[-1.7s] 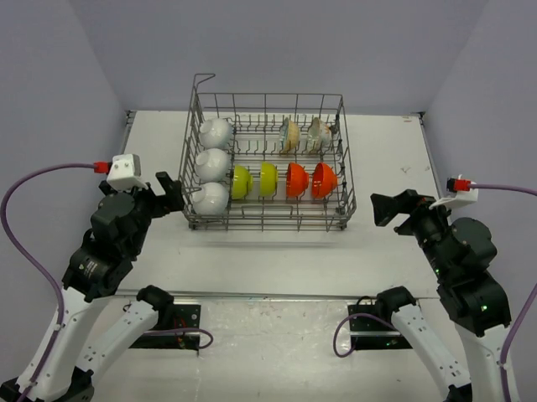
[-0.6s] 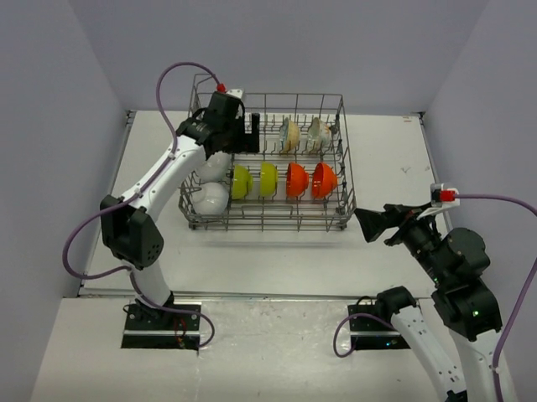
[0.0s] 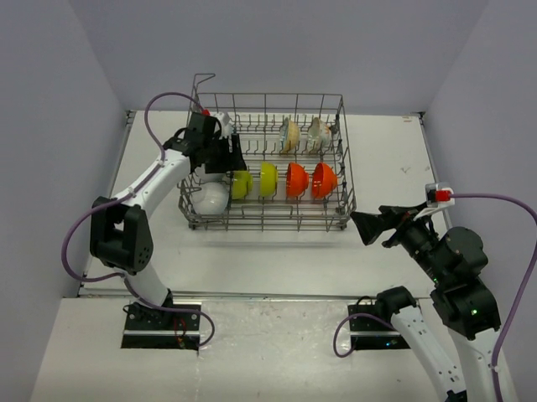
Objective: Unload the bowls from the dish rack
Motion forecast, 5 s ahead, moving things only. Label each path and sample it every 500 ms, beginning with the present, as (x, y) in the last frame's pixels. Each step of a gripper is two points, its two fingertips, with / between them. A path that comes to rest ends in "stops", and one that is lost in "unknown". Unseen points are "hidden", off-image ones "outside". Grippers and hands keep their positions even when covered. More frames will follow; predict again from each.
lime green bowl: (242, 182) (242, 182) (242, 182) (243, 182) (243, 182) (243, 182) (243, 166) (243, 149) (256, 142) (303, 179) (314, 197)
lime green bowl: (268, 179) (268, 179) (268, 179) (268, 179) (268, 180) (268, 180) (264, 182) (260, 185) (253, 187) stops
robot's left gripper: (227, 170)/(246, 168) (236, 177)/(247, 176) (241, 180)/(248, 179) (246, 178)/(249, 177) (247, 177)/(250, 176) (247, 176)/(249, 175) (246, 173)/(248, 172) (250, 158)/(250, 158) (258, 140)/(258, 140) (313, 197)/(313, 198) (319, 223)/(319, 224)
robot's right gripper: (353, 211)/(379, 206) (352, 212)/(378, 206) (346, 215)/(371, 207) (343, 219)/(366, 209) (342, 220)/(366, 209) (342, 220)/(366, 209) (342, 218)/(366, 208) (342, 218)/(366, 208) (342, 215)/(366, 206) (342, 163)/(368, 162) (323, 189)/(344, 186)

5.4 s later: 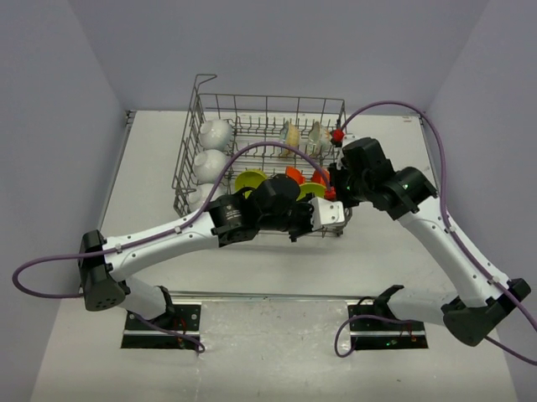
lime green bowl: (312, 199) (377, 160) (386, 174) (382, 180) stops
lime green bowl: (253, 187) hidden (253, 187) (253, 187) (253, 187) (253, 187) (253, 187) (253, 184) (258, 166) (262, 148) (284, 160)
robot's left gripper: (324, 223)/(324, 226) (271, 160)/(300, 182) (222, 149)/(257, 154) (229, 161)/(262, 161) (237, 181)/(262, 164) (248, 190)/(264, 167) (249, 181)/(259, 162) (250, 178)/(254, 169) (252, 172)/(252, 172) (250, 156)/(250, 156) (327, 165)/(327, 165)
robot's right gripper: (328, 199)/(329, 199) (396, 167)/(397, 167) (400, 194)/(400, 195) (389, 186)/(400, 195) (391, 165)/(411, 185) (378, 173)/(398, 190) (374, 176)/(395, 190) (373, 177)/(394, 190) (372, 178)/(393, 189) (369, 177)/(390, 187) (365, 171)/(386, 176)

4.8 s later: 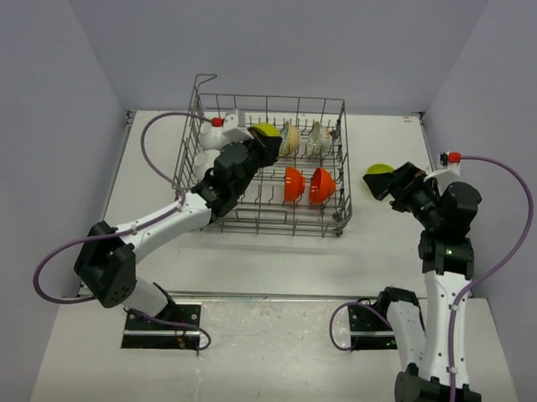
lime green bowl: (264, 138) (306, 186) (322, 207) (328, 200) (384, 163) (395, 151) (386, 164) (384, 170) (385, 174) (386, 177) (385, 178)
robot's left gripper: (281, 139)/(281, 139) (327, 215)/(327, 215) (323, 235)/(323, 235) (327, 213)/(328, 233) (255, 144)/(289, 165) (198, 148)/(235, 152) (191, 166)/(227, 172) (200, 171)/(235, 177) (206, 171)/(240, 179) (218, 172)/(251, 180) (222, 173)/(255, 181)
robot's right gripper: (366, 176)/(387, 184) (354, 174)/(377, 170) (332, 200)/(348, 198) (344, 198)/(344, 198) (399, 165)/(400, 165) (406, 163)/(406, 164) (398, 176)/(399, 176) (397, 179)/(398, 180) (392, 179)/(399, 186) (389, 171)/(403, 186) (392, 180)/(401, 189)

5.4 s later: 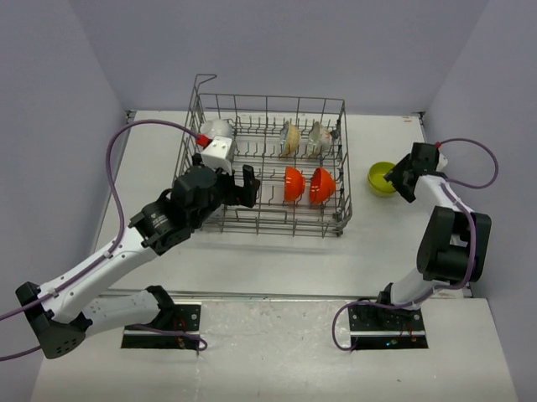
robot's left gripper: (227, 173)/(259, 182) (247, 174)/(277, 178) (275, 179)/(297, 176) (284, 185)/(300, 182) (286, 182)/(300, 178) (284, 164)/(302, 161) (286, 175)/(302, 172) (297, 176)/(303, 174) (303, 177)/(304, 177) (300, 178)/(301, 178) (300, 174)/(300, 173)
robot's right gripper: (389, 181)/(403, 194) (387, 156)/(408, 174) (351, 181)/(367, 188) (343, 197)/(359, 196) (340, 199)/(355, 198) stops

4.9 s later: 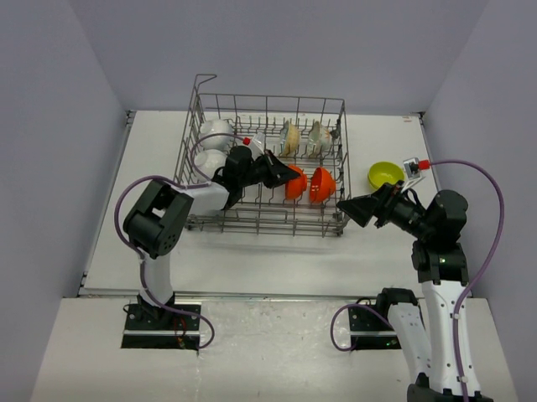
orange bowl: (295, 182) (296, 179) (301, 153) (307, 150) (312, 192) (312, 205) (346, 190) (378, 193) (396, 219) (404, 219) (403, 218)
robot's left gripper: (299, 175)/(299, 174) (299, 173)/(299, 173) (302, 140)/(302, 140) (327, 157)/(328, 158) (320, 220)/(320, 221) (319, 231)/(319, 231) (313, 197)/(318, 234) (264, 148)/(299, 165) (258, 147)/(293, 152) (278, 148)/(310, 153) (290, 158)/(319, 164)
robot's right gripper: (339, 202)/(353, 199) (339, 202)/(353, 199) (339, 202)/(353, 199) (357, 179)/(378, 174) (344, 167)/(368, 163) (327, 193)/(337, 190) (333, 190)/(334, 190) (407, 195)/(408, 195) (409, 231)/(409, 232) (417, 234)/(418, 235) (417, 201)/(430, 228)

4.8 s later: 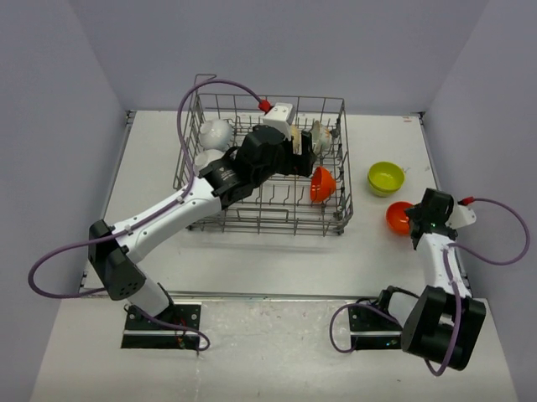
orange bowl: (322, 184) (322, 184) (322, 184) (322, 184) (322, 184) (323, 183) (325, 181) (328, 166) (330, 150) (318, 184) (301, 211)
robot's left gripper: (284, 152)/(315, 158) (300, 160)/(326, 161) (309, 181)/(329, 179) (320, 179)/(329, 178) (326, 176)/(328, 176) (326, 178)/(326, 177) (322, 177)/(323, 177) (327, 156)/(327, 156) (333, 153)/(333, 153) (321, 213)/(321, 213) (302, 240)/(302, 240)
robot's right gripper: (414, 214)/(424, 234) (411, 181)/(426, 205) (387, 186)/(406, 200) (381, 188)/(400, 199) (379, 188)/(399, 199) (378, 187)/(398, 197) (378, 187)/(398, 197) (378, 187)/(398, 197) (386, 172)/(410, 180) (352, 158)/(380, 156) (313, 190)/(337, 181)

